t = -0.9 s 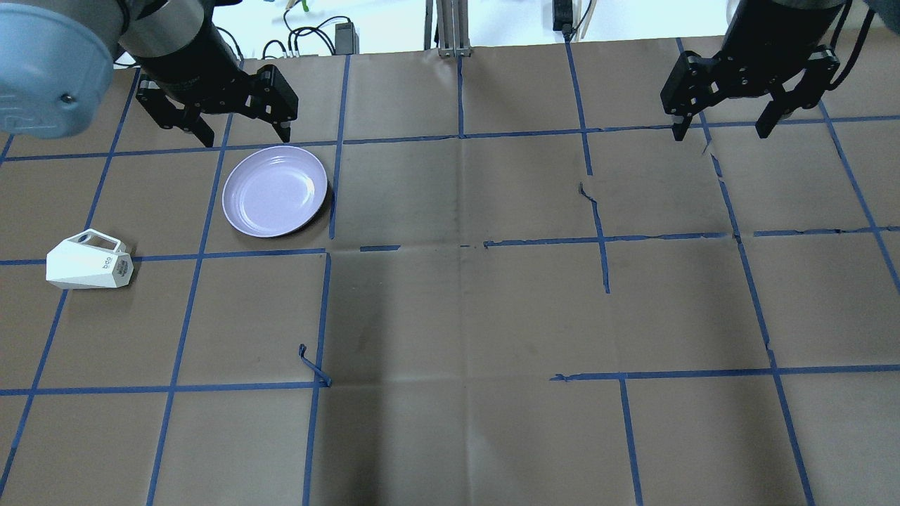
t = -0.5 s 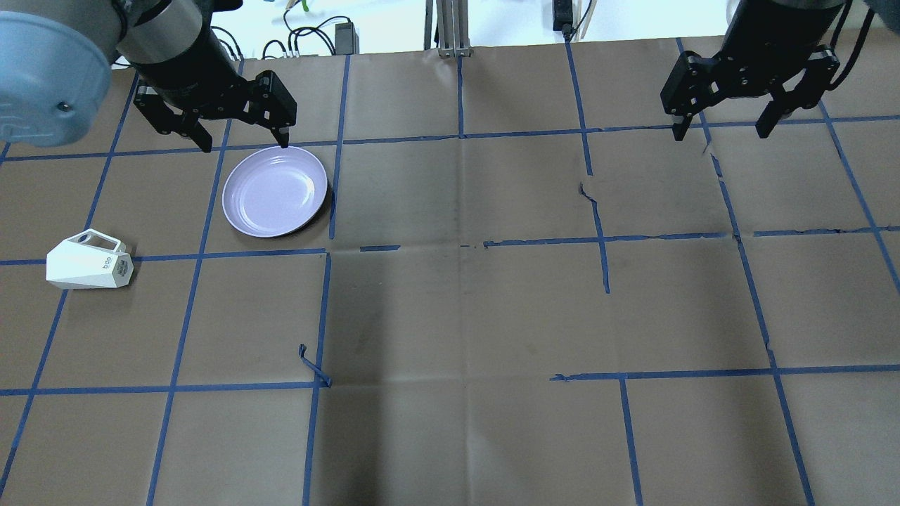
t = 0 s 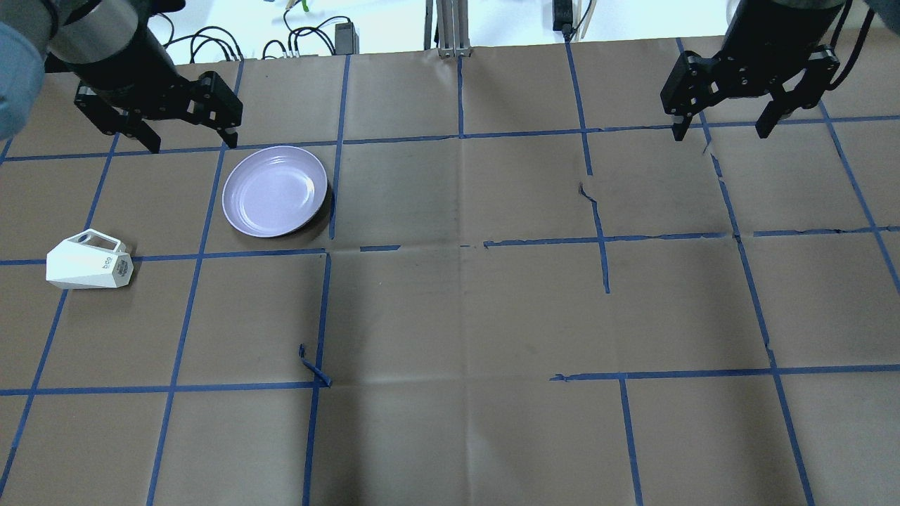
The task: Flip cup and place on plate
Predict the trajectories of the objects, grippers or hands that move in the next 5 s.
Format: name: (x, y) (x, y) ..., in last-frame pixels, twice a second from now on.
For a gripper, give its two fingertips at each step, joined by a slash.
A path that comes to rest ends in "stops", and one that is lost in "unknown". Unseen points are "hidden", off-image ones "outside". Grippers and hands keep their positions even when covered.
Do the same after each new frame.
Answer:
white faceted cup: (89, 263) (89, 263) (89, 263) (89, 263) (89, 263) (89, 263) (89, 263) (88, 261) (85, 241) (86, 217) (138, 178)
robot's left gripper: (161, 147)/(232, 142) (33, 157)/(103, 157) outside outside outside (13, 254)/(21, 245) (52, 258)/(49, 247) (75, 260)/(69, 252) (75, 239)/(74, 237) (77, 194)/(77, 194) (134, 162)/(135, 161)

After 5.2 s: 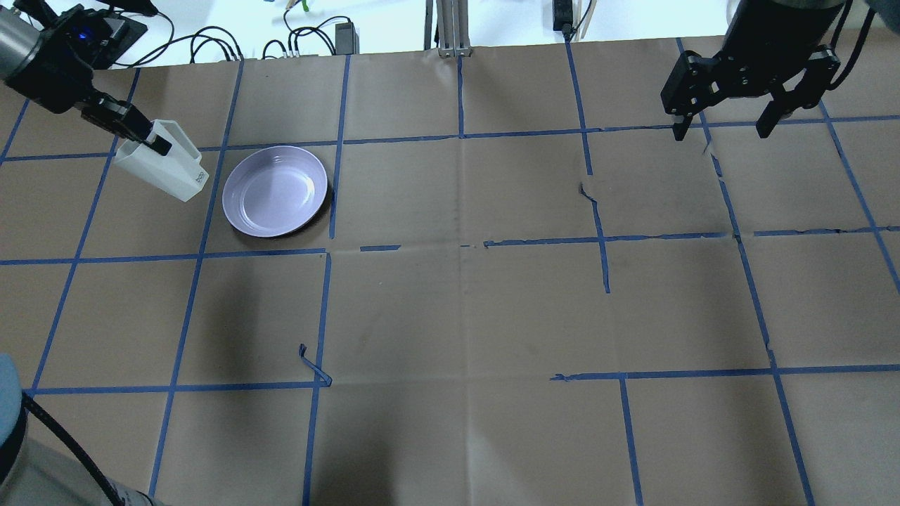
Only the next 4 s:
white faceted cup: (163, 162) (213, 171) (252, 181) (262, 191) stops
robot's left gripper: (162, 152)/(164, 152) (237, 154)/(240, 155) (270, 174)/(273, 175) (280, 181)/(283, 182) (269, 169)/(294, 177) (251, 139)/(302, 150) (249, 120)/(316, 126) (228, 163)/(300, 168) (214, 170)/(289, 170)

